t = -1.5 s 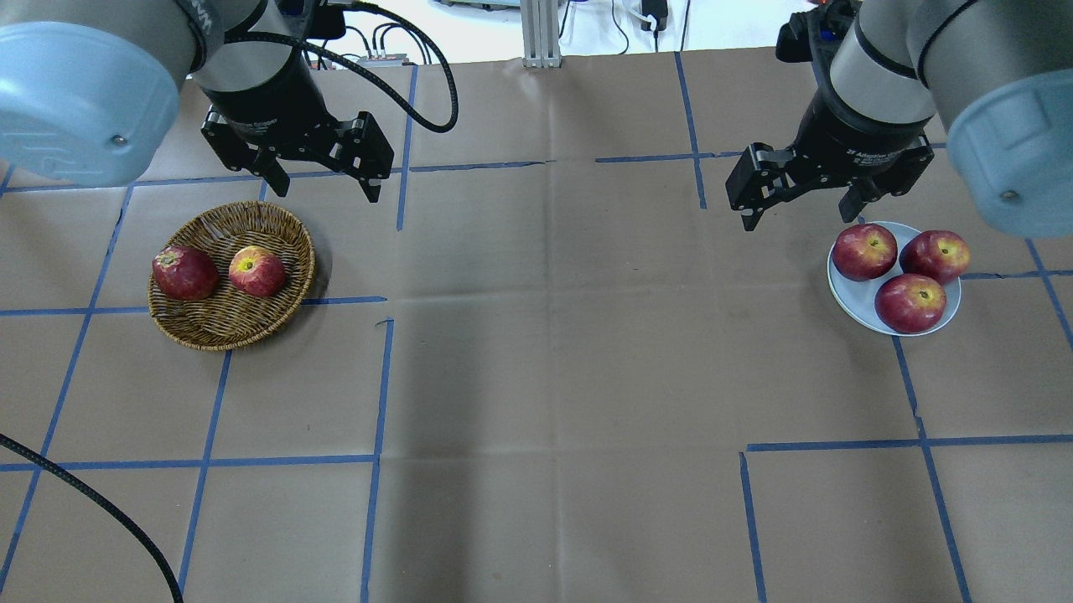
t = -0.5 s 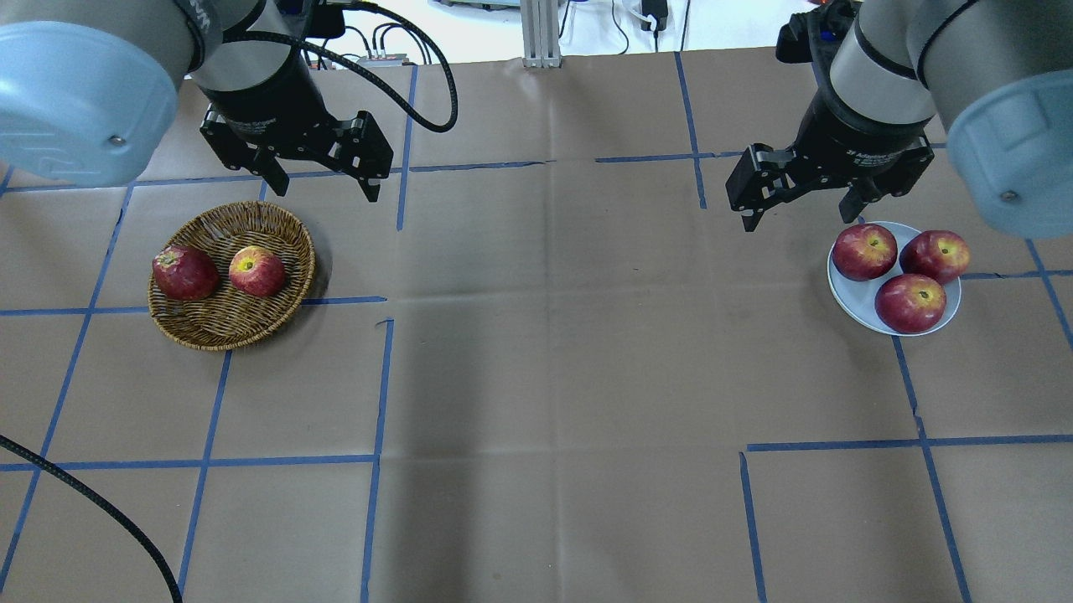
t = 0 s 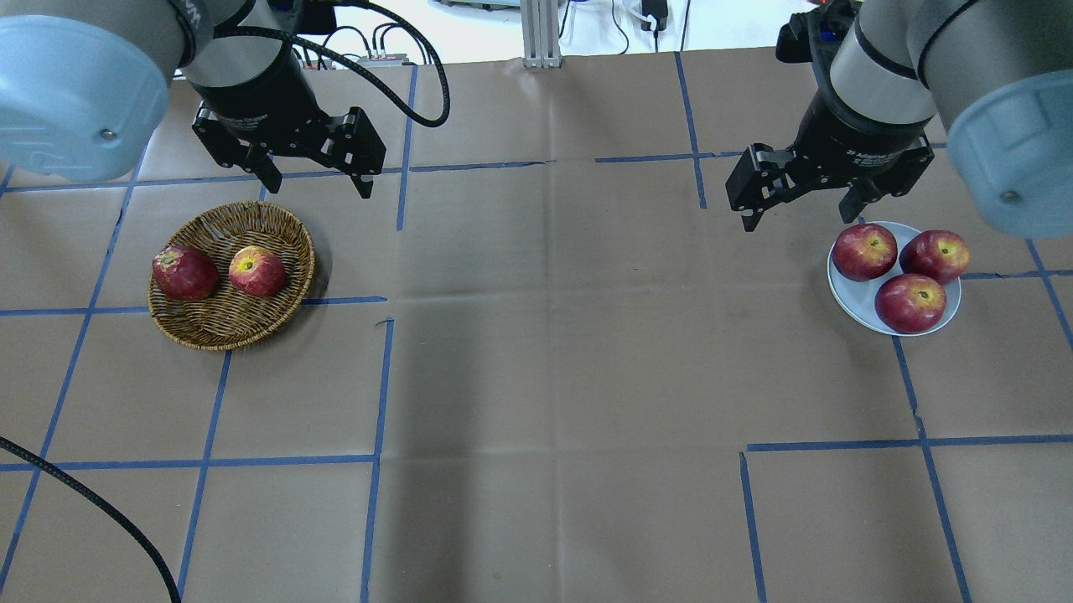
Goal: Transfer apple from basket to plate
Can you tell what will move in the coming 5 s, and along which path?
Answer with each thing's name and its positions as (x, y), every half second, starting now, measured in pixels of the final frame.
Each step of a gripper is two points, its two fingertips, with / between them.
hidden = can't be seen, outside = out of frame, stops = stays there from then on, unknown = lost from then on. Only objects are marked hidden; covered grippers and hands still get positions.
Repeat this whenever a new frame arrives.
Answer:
red-yellow apple: (257, 271) (257, 271) (257, 271) (257, 271) (257, 271) (257, 271) (257, 271) (256, 273) (255, 275) (283, 267) (316, 257)
robot's left gripper: (283, 187)/(366, 191) (267, 197)/(349, 199) (255, 209)/(335, 207) (232, 207)/(303, 208) (222, 219)/(278, 226) (233, 247)/(286, 253) (240, 259)/(291, 265) (248, 267)/(297, 272) (251, 268)/(288, 274) (249, 270)/(278, 274) (292, 257)/(324, 257)
robot's right gripper: (751, 221)/(840, 215) (751, 221)/(840, 214) (751, 204)/(841, 197) stops

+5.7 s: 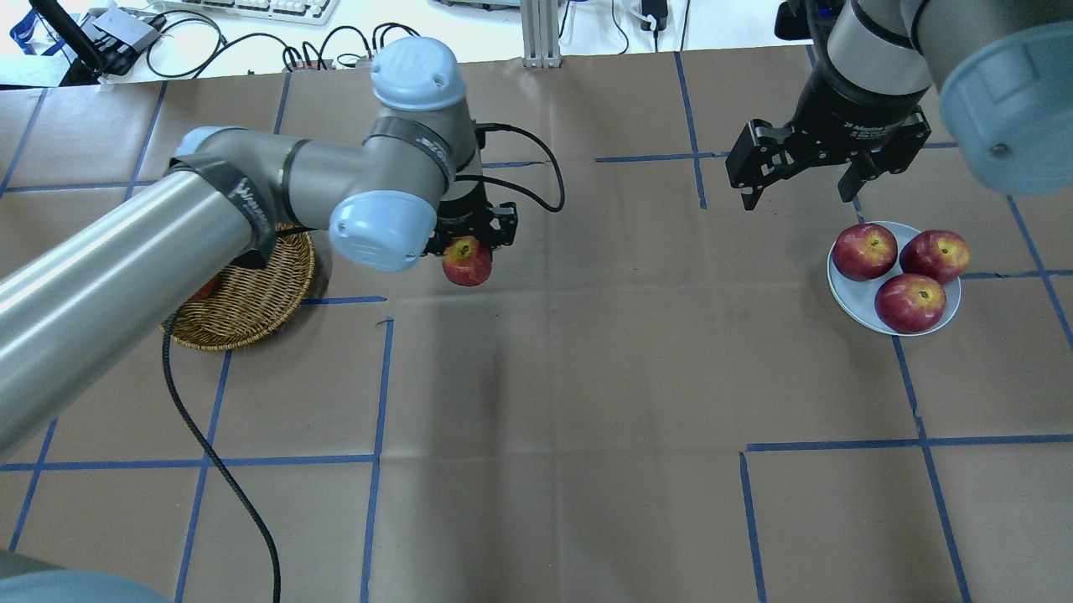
red-yellow apple: (468, 260) (531, 277) (544, 280) (553, 283) stops
robot's left gripper: (455, 260)/(488, 255) (522, 275)/(553, 271) (536, 277)/(566, 273) (536, 280)/(570, 275) (529, 278)/(578, 271) (523, 255)/(582, 247) (462, 201)/(532, 196) (346, 174)/(431, 178) (296, 168)/(382, 172) stops
robot's right gripper: (751, 201)/(839, 194) (751, 201)/(840, 194) (751, 201)/(839, 194) (751, 201)/(839, 194) (751, 201)/(840, 194) (751, 201)/(840, 194) (752, 201)/(841, 194) (752, 201)/(841, 194) (747, 196)/(836, 189) (656, 198)/(739, 197) (554, 220)/(624, 224)

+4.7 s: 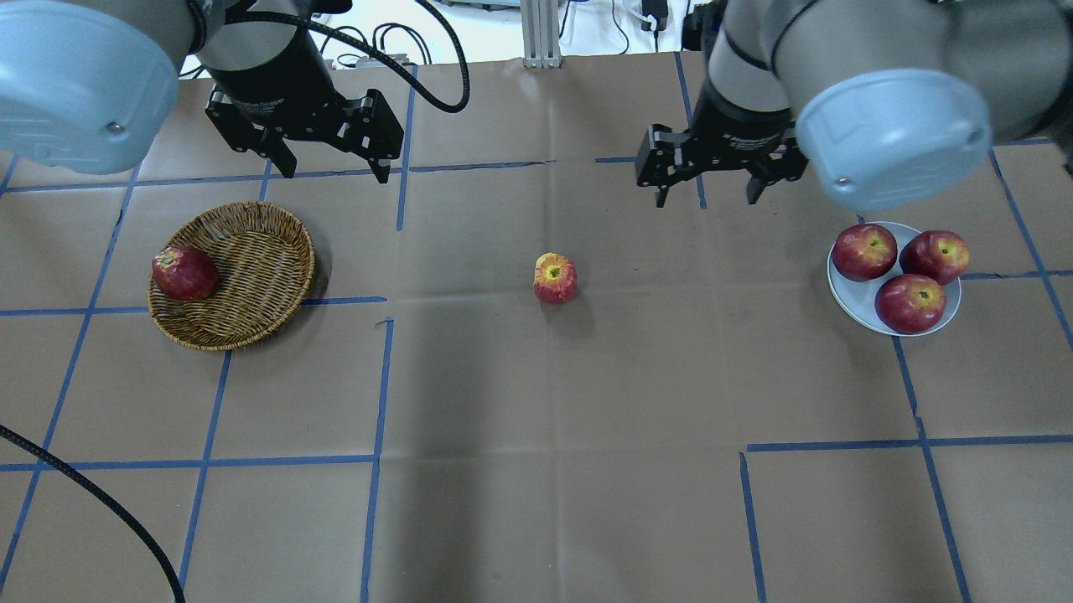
red-yellow apple: (555, 278) (555, 278) (555, 278) (555, 278) (555, 281) (564, 266) (681, 227) (812, 224) (913, 233) (933, 252) (934, 257)
robot's left gripper: (299, 173)/(383, 177) (300, 175)/(384, 179) (301, 178)/(385, 182) (294, 185)/(375, 192) (289, 183)/(370, 192) stops
robot's right gripper: (596, 207)/(673, 209) (538, 232)/(603, 236) (520, 257)/(580, 259) (525, 275)/(583, 276) (536, 279)/(587, 280) (560, 252)/(593, 253) (673, 216)/(710, 214) (819, 229)/(859, 225) (904, 242)/(941, 236) (905, 257)/(941, 252) (907, 261)/(943, 255)

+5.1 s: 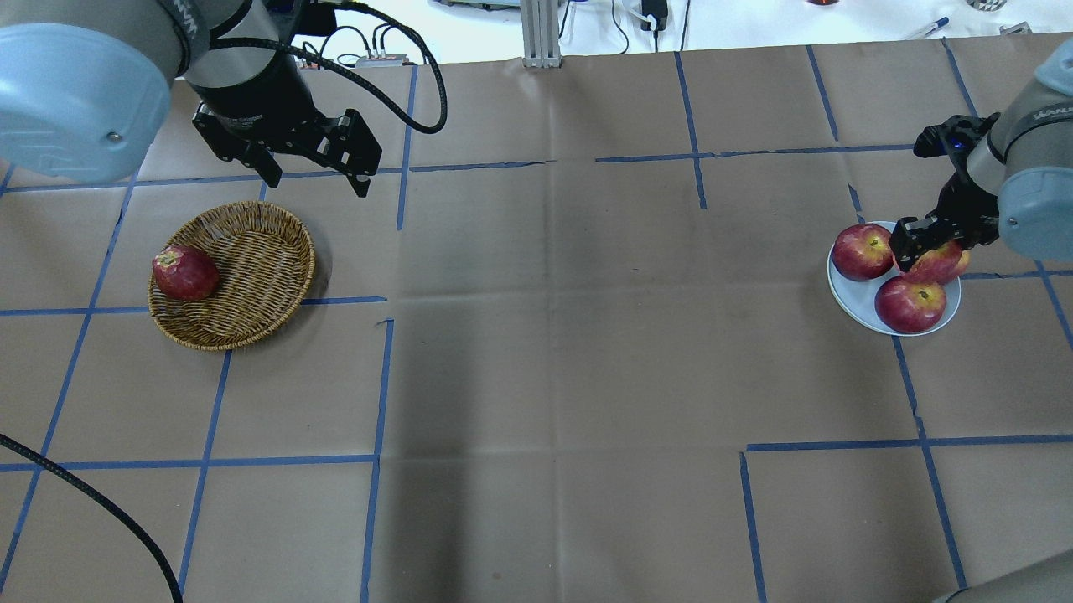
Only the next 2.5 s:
robot's right gripper: (905, 262)/(943, 257) (899, 255)/(961, 245) (917, 214)/(988, 202) (866, 203)/(949, 194) (782, 222)/(870, 215) (768, 232)/(858, 224)

